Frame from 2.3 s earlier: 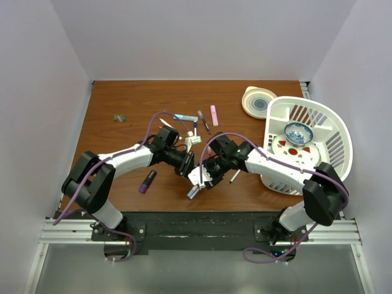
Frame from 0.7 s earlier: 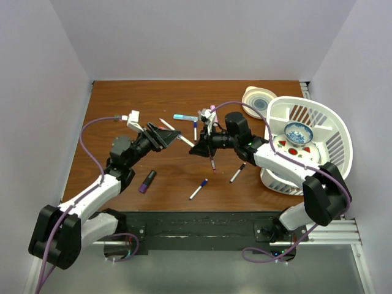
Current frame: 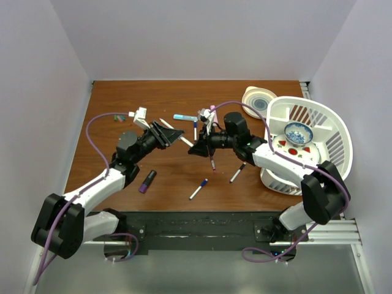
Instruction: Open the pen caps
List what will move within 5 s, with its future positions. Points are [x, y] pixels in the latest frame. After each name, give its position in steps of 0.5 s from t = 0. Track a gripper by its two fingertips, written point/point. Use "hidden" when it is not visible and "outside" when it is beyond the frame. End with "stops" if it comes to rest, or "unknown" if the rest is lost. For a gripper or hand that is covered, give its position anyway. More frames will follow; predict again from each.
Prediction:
white marker with lavender tip: [186, 142] [181, 146] [178, 152] [180, 155] [181, 153] [181, 151] [174, 146] [174, 142] stops
robot's left gripper: [181, 132]/[183, 131] [177, 129]/[178, 129] [125, 113]/[125, 112] [118, 123]/[118, 121] [116, 126]/[120, 119] [116, 123]/[121, 113] [116, 127]/[127, 122] [117, 133]/[130, 129] [118, 133]/[130, 129] [141, 147]/[153, 145] [140, 166]/[154, 162]
robot's right gripper: [188, 151]/[189, 150] [185, 152]/[186, 150] [183, 163]/[183, 161] [185, 166]/[186, 164] [187, 163]/[188, 162] [188, 159]/[189, 157] [180, 153]/[182, 151] [177, 146]/[178, 144] [179, 144]/[181, 140] [179, 149]/[185, 135] [192, 187]/[186, 168]

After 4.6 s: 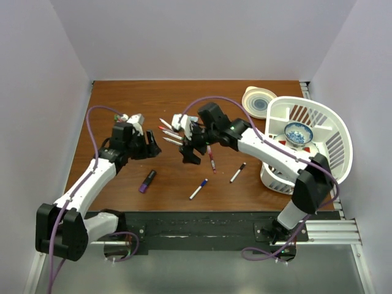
black highlighter with purple tip: [148, 181] [148, 181] [148, 181] hidden hidden hidden hidden hidden [186, 184] hidden hidden
purple highlighter cap: [143, 189] [143, 189] [143, 189] [147, 190] [150, 189] [153, 187] [155, 186] hidden [182, 193] hidden hidden
robot's left gripper: [147, 152]/[160, 150] [141, 170]/[154, 165] [139, 181]/[152, 176] [141, 187]/[150, 183] [149, 184]/[156, 182] [150, 185]/[157, 182] [151, 185]/[159, 183] [156, 184]/[160, 183] [173, 189]/[178, 189] [193, 190]/[196, 192] [196, 184]/[198, 185]
robot's right gripper: [183, 161]/[187, 143] [192, 187]/[185, 169] [193, 189]/[184, 171] [193, 189]/[184, 171] [193, 189]/[184, 171] [193, 189]/[184, 171] [194, 191]/[185, 172] [194, 190]/[185, 172] [205, 193]/[194, 173] [208, 189]/[197, 171] [202, 184]/[201, 182]

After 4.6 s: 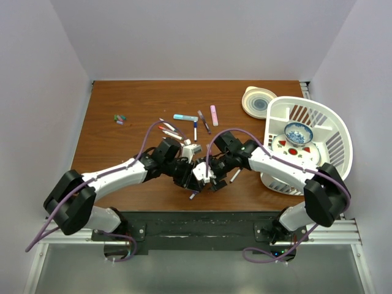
black highlighter with purple tip: hidden hidden [193, 162] [187, 152] hidden hidden [179, 148] stops
robot's left gripper: [198, 189]/[200, 190] [187, 178]/[192, 179] [164, 148]/[178, 148] [144, 163]/[159, 156] [136, 172]/[151, 163] [140, 178]/[154, 171] [150, 191]/[166, 189] [156, 192]/[170, 194] [158, 192]/[167, 195] [158, 192]/[166, 195] [161, 194]/[166, 195]
robot's right gripper: [207, 189]/[198, 173] [200, 180]/[199, 178] [193, 169]/[193, 166] [188, 159]/[189, 157] [174, 155]/[176, 152] [176, 149]/[179, 144] [179, 143]/[184, 132] [189, 150]/[192, 140] [192, 145]/[195, 136] stops

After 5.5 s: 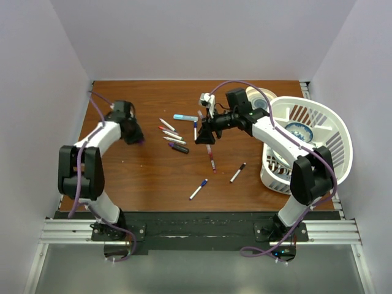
purple highlighter cap: [141, 142] [119, 126] stops
thin white pen: [198, 189] [198, 189] [198, 189] [198, 189] [198, 189] [198, 189] [198, 189] [198, 189] [196, 188] [184, 166] [190, 160]
blue pen cap: [204, 183] [204, 183] [204, 183] [204, 183] [204, 183] [204, 183] hidden hidden hidden [182, 154] [188, 151]
robot's left gripper: [139, 142]/[144, 140] [116, 127]/[120, 124] [112, 128]/[120, 123] [103, 114]/[119, 105] [130, 140]/[145, 135] [183, 172]/[194, 176] [203, 175]/[210, 180] [203, 180]/[207, 183] [202, 178]/[203, 179] [181, 150]/[182, 150] [186, 145]/[187, 145]
robot's right gripper: [196, 142]/[198, 133] [195, 142]/[198, 133] [195, 142]/[198, 133] [200, 154]/[199, 139] [213, 187]/[203, 168] [226, 152]/[231, 132] [230, 144]/[238, 128] [230, 144]/[239, 128] [230, 144]/[238, 129] [215, 154]/[220, 142] [192, 162]/[196, 157]

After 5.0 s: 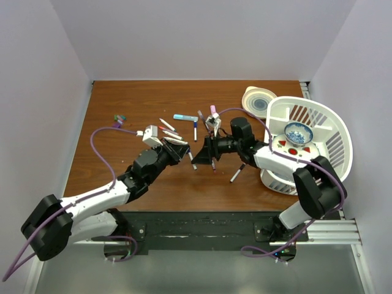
thin white pen: [191, 159] [188, 160] [184, 165] [187, 174] [192, 175] [193, 173] [188, 161] [178, 154] hidden [175, 153] [175, 153]
blue pen cap: [188, 151] [184, 150] hidden hidden hidden [113, 132] [113, 132] hidden [113, 132] stops
robot's left gripper: [187, 145]/[188, 145] [186, 145]/[187, 145] [142, 123]/[142, 123] [114, 136]/[114, 135] [111, 131]/[112, 130] [112, 133]/[117, 121] [111, 125]/[118, 113] [121, 125]/[136, 120] [110, 138]/[127, 132] [110, 138]/[126, 132] [118, 138]/[134, 134]
robot's right gripper: [191, 162]/[196, 157] [189, 164]/[189, 164] [180, 177]/[180, 177] [185, 178]/[185, 177] [190, 179]/[190, 178] [192, 176]/[192, 176] [195, 165]/[195, 164] [181, 156]/[181, 155] [177, 154]/[178, 152] [175, 153]/[176, 148] [176, 142]/[180, 131]

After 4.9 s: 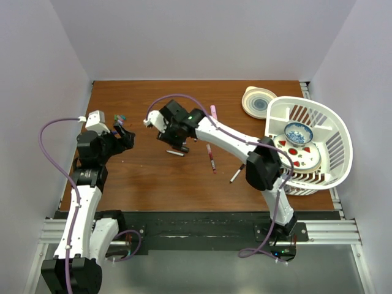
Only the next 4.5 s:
thin white pen with blue cap: [195, 131] [195, 131] [195, 131] [194, 132] [195, 139] [183, 149] [182, 157] stops
robot's left gripper: [117, 138]/[133, 134] [122, 137]/[138, 134] [122, 136]/[137, 133] [122, 136]/[138, 133] [141, 138]/[153, 139] [165, 145]/[168, 147] [175, 146]/[178, 145] [179, 147]/[181, 146] [177, 145]/[178, 145] [173, 143]/[175, 142]
robot's right gripper: [176, 144]/[179, 134] [192, 127]/[204, 120] [191, 134]/[197, 130] [194, 133]/[195, 132] [199, 140]/[199, 140] [183, 153]/[183, 152] [182, 157]/[182, 157] [182, 156]/[182, 155] [180, 158]/[181, 153] [175, 161]/[176, 160]

